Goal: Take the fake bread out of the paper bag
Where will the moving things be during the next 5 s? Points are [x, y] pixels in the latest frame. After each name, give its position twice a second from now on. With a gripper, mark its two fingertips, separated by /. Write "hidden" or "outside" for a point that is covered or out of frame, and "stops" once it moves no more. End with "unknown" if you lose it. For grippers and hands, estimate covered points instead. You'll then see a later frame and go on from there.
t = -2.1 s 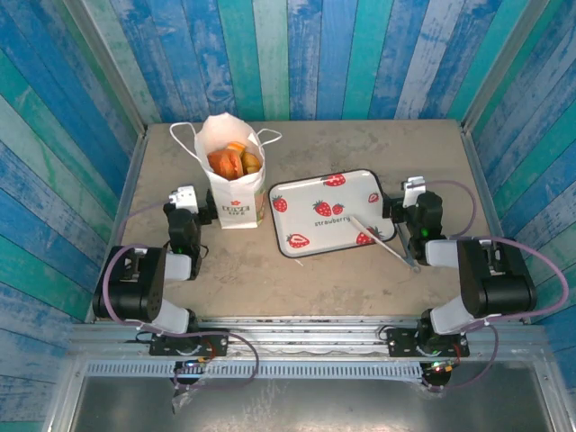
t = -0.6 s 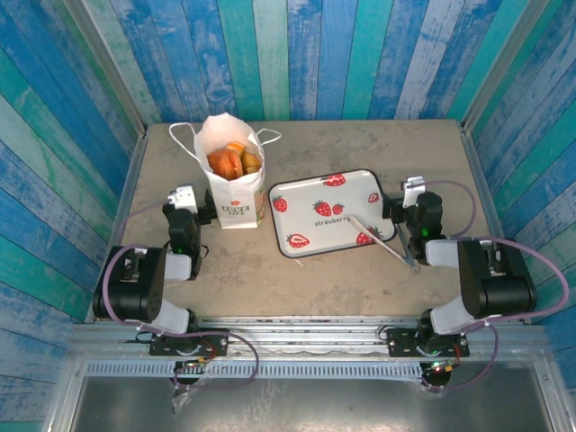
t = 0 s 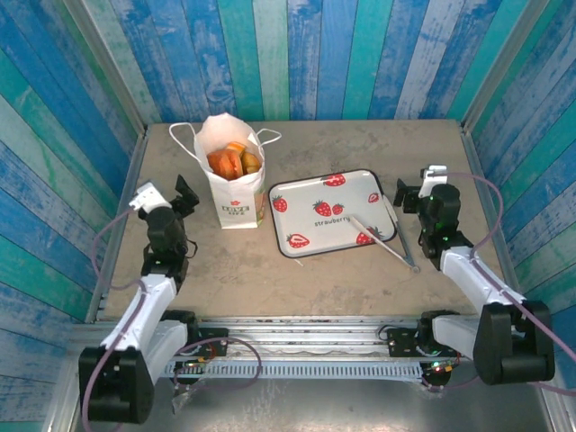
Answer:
white paper bag: [233, 173] [233, 173] [233, 173] [233, 173] [232, 173] [231, 169] [231, 161] [241, 146] [251, 132] [256, 137] [260, 148]
reddish-orange triangular bread: [225, 165] [225, 165] [225, 165] [225, 165] [225, 165] [224, 161] [225, 155] [236, 146] [247, 137] [252, 140] [256, 147]
round orange striped bread: [236, 151] [236, 151] [236, 151] [235, 151] [234, 151] [238, 149] [245, 145] [256, 135] [266, 125] [272, 129] [276, 136]
golden-brown oval bread: [251, 164] [251, 164] [251, 164] [250, 164] [250, 164] [248, 165] [247, 164] [252, 153] [257, 143] [260, 145] [264, 151]
robot's left gripper: [154, 194]/[180, 178] [150, 171]/[176, 152] [180, 162]/[205, 148] [186, 154]/[205, 145] [189, 147]/[203, 141] [198, 132]/[200, 131] [213, 111]/[213, 111] [228, 84]/[228, 84] [259, 97]/[259, 97] [271, 117]/[271, 117] [274, 129]/[274, 129]
robot's right gripper: [400, 181]/[434, 182] [402, 183]/[435, 189] [400, 184]/[434, 191] [395, 189]/[429, 195] [389, 189]/[422, 193] [381, 195]/[413, 197] [381, 195]/[414, 198] [381, 195]/[413, 198] [378, 196]/[410, 200] [384, 211]/[416, 214] [387, 233]/[416, 240]

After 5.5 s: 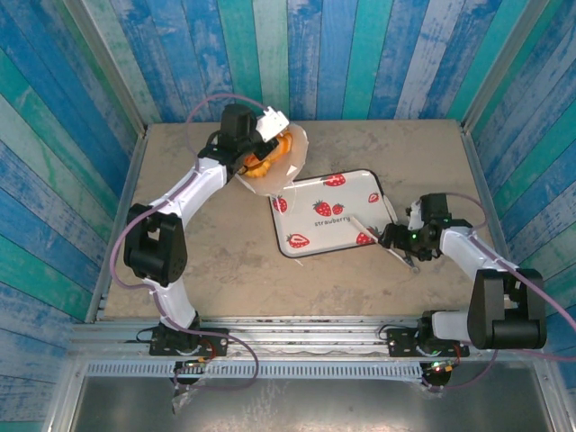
metal tongs with white tips: [389, 234] [388, 236] [388, 238] [387, 240] [389, 242] [397, 240] [398, 237] [389, 239] [380, 244] [372, 231] [364, 214]
robot's right gripper: [380, 241]/[408, 250] [372, 249]/[400, 256] [375, 253]/[403, 258] [379, 252]/[401, 256] [385, 256]/[401, 259] [393, 253]/[405, 255] [397, 250]/[406, 252] [380, 249]/[390, 248] [373, 259]/[387, 258] [375, 256]/[382, 256] [370, 230]/[376, 229]

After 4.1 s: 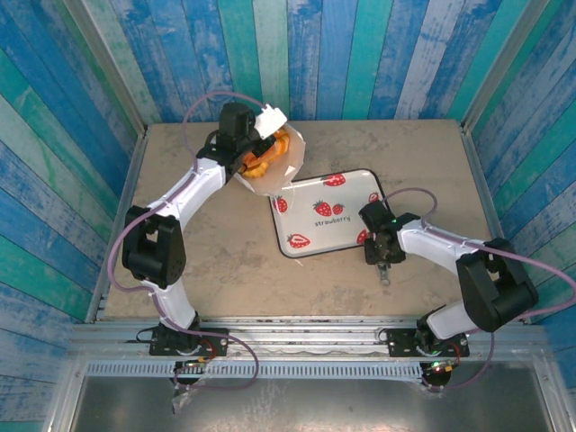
metal tongs with white tips: [378, 245] [370, 228] [362, 210] [342, 205] [313, 207] [297, 201] [289, 189] [283, 181] [279, 177] [280, 177] [282, 181]
robot's right gripper: [372, 258]/[387, 257] [377, 256]/[382, 256] [366, 225]/[372, 224] [336, 224]/[342, 223] [307, 224]/[315, 222] [294, 215]/[303, 214] [288, 202]/[299, 202] [283, 193]/[294, 194] [277, 188]/[287, 188] [277, 185]/[284, 186] [280, 194]/[286, 195]

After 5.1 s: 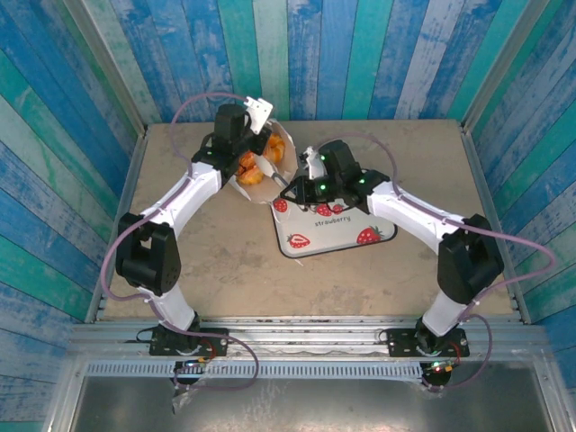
metal tongs with white tips: [284, 183] [302, 195] [336, 195] [352, 203] [340, 217] [327, 222] [319, 222] [322, 222] [331, 220] [339, 217] [336, 208]
reddish-orange triangular bread: [254, 158] [271, 164] [309, 159] [326, 168] [310, 193] [296, 203] [288, 205] [288, 206] [291, 206] stops
robot's right gripper: [282, 195]/[288, 196] [301, 208]/[306, 208] [325, 218]/[331, 218] [358, 213]/[363, 215] [339, 230]/[344, 231] [327, 234]/[331, 235] [319, 232]/[324, 233] [326, 230]/[335, 232] [332, 230]/[342, 233] [342, 233]/[350, 235] [335, 219]/[341, 218]

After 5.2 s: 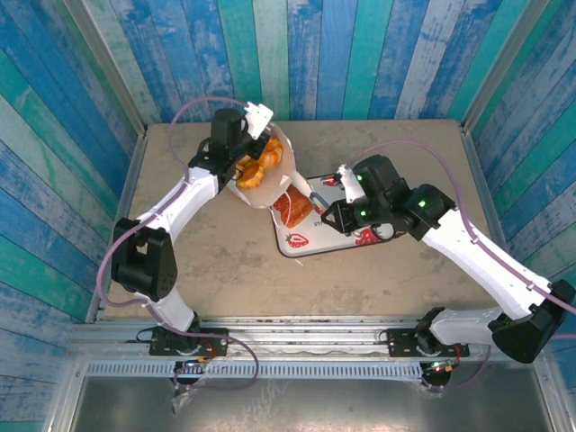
metal tongs with white tips: [322, 203] [304, 196] [284, 185] [284, 172] [285, 162] [287, 162] [286, 160] [287, 165] [289, 179] stops
robot's right gripper: [324, 218]/[330, 216] [301, 210]/[308, 209] [280, 199]/[289, 198] [281, 185]/[292, 183] [284, 176]/[296, 172] [288, 183]/[299, 178] [289, 180]/[300, 175] [287, 185]/[300, 181] [284, 189]/[298, 189] [279, 196]/[291, 200] [282, 195]/[293, 199]

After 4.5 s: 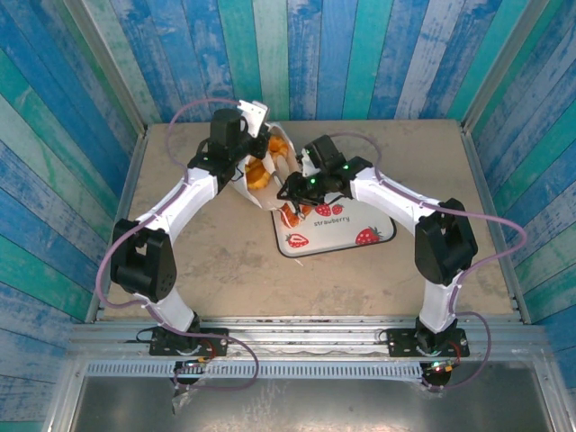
metal tongs with white tips: [286, 183] [286, 182] [285, 182] [286, 180] [286, 177] [286, 173] [287, 174] [289, 174] [288, 177] [291, 184] [309, 189]
round orange striped bread: [277, 149] [277, 151] [276, 153] [277, 152] [279, 152] [280, 151] [279, 150] [278, 150] [267, 157] [266, 163] [280, 163]
robot's right gripper: [279, 196]/[291, 200] [282, 195]/[293, 199] [280, 192]/[292, 198] [279, 189]/[290, 196] [279, 185]/[291, 194] [279, 179]/[289, 189] [279, 180]/[287, 187] [282, 183]/[290, 189] [280, 188]/[287, 192] [283, 195]/[291, 198] [303, 196]/[310, 199]

